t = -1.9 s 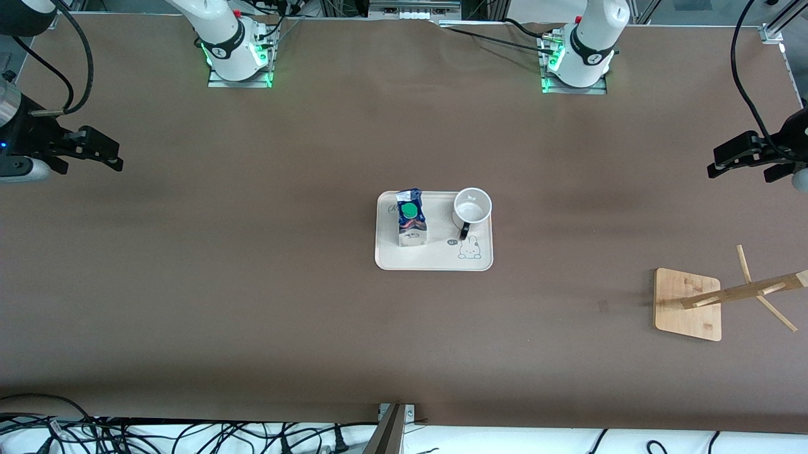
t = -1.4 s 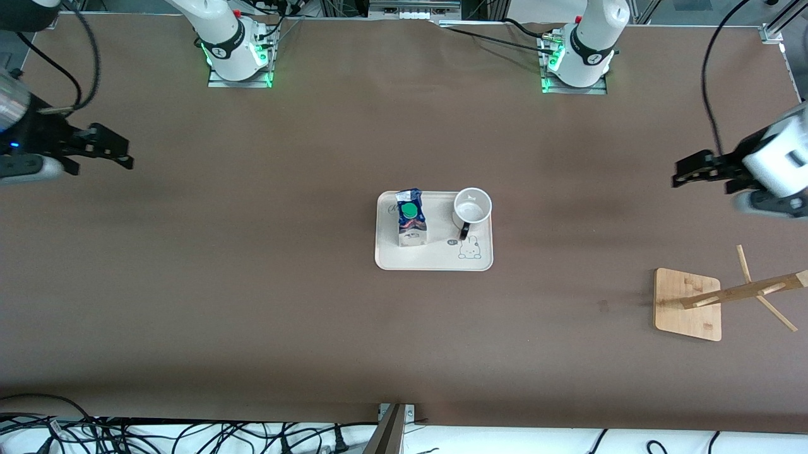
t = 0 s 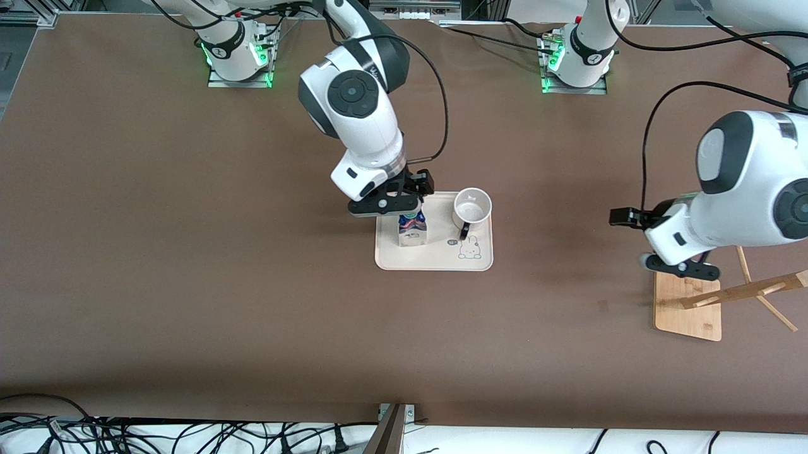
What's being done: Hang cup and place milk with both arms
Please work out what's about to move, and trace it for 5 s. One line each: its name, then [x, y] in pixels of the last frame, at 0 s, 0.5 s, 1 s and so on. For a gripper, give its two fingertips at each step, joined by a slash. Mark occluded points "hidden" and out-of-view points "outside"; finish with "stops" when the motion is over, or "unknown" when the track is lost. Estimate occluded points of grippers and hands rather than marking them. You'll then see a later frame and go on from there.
blue and white milk carton: [412, 217] [412, 217] [409, 218] [384, 225] [302, 232] [229, 236] [226, 228] stops
left gripper: [408, 202]/[417, 216] [409, 202]/[417, 216] [406, 208]/[414, 221] [381, 212]/[389, 226] [301, 217]/[303, 231] [231, 220]/[227, 235] [232, 213]/[229, 228] [229, 210]/[225, 226] [187, 200]/[186, 212] [168, 184]/[167, 195] [149, 168]/[148, 178]
right gripper: [611, 211]/[611, 223] [628, 221]/[628, 233] [625, 221]/[625, 233] [616, 220]/[616, 231] [568, 206]/[568, 218] [519, 194]/[518, 206] [463, 198]/[460, 209] [442, 199]/[441, 211] [451, 209]/[460, 221] [455, 210]/[463, 221] [458, 211]/[467, 221]

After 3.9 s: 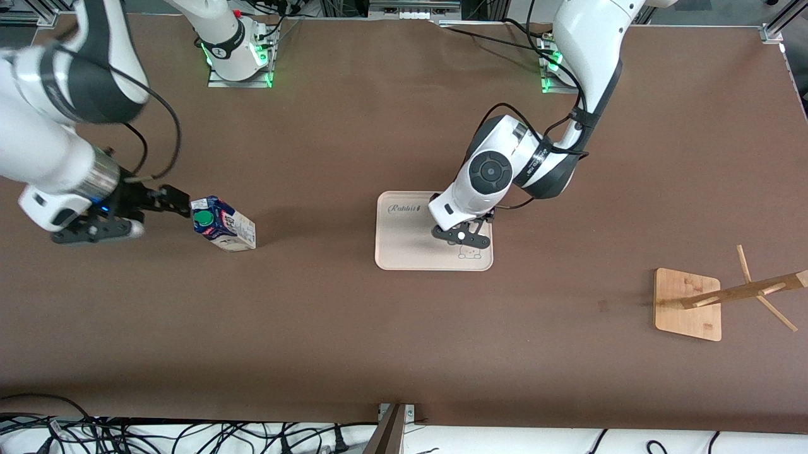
white smiley mug: hidden hidden hidden [472, 209] [472, 209] [475, 207] [496, 218] [520, 230] [584, 247] [650, 264] [711, 279]
left gripper: [189, 202]/[188, 214] [170, 186]/[169, 197] [152, 170]/[150, 180] [135, 157]/[134, 166] stops
right gripper: [451, 209]/[460, 221] [454, 210]/[463, 221] [458, 211]/[467, 221] [461, 212]/[470, 221] [461, 213]/[470, 222] [463, 211]/[473, 219] [479, 212]/[489, 219] [497, 214]/[507, 221] [561, 232]/[571, 233] [626, 251]/[636, 247] [686, 268]/[696, 259]

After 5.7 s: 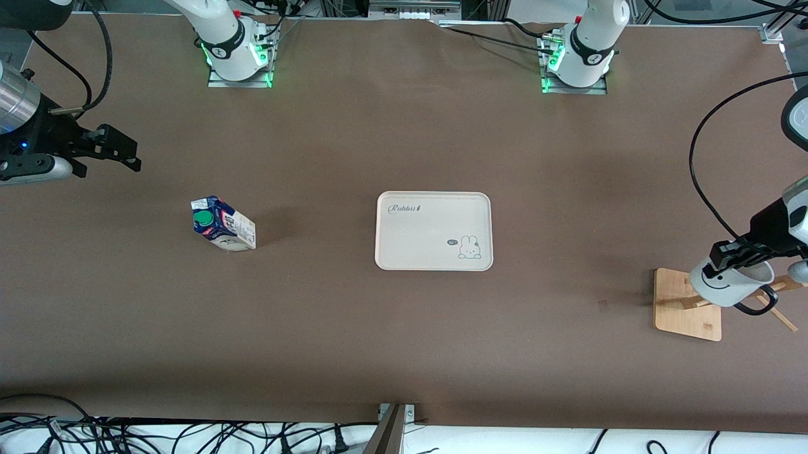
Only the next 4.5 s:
white smiley mug: [734, 284] [739, 273] [745, 278] [741, 291] [742, 296] [742, 298] [742, 296] stops
right gripper: [710, 271]/[718, 261] [716, 263]/[725, 253] [726, 257]/[734, 255] [718, 238]/[723, 246] [704, 209]/[707, 219] [697, 183]/[700, 193] [695, 169]/[697, 179] [688, 166]/[689, 177] [673, 160]/[674, 171] [672, 159]/[673, 171]

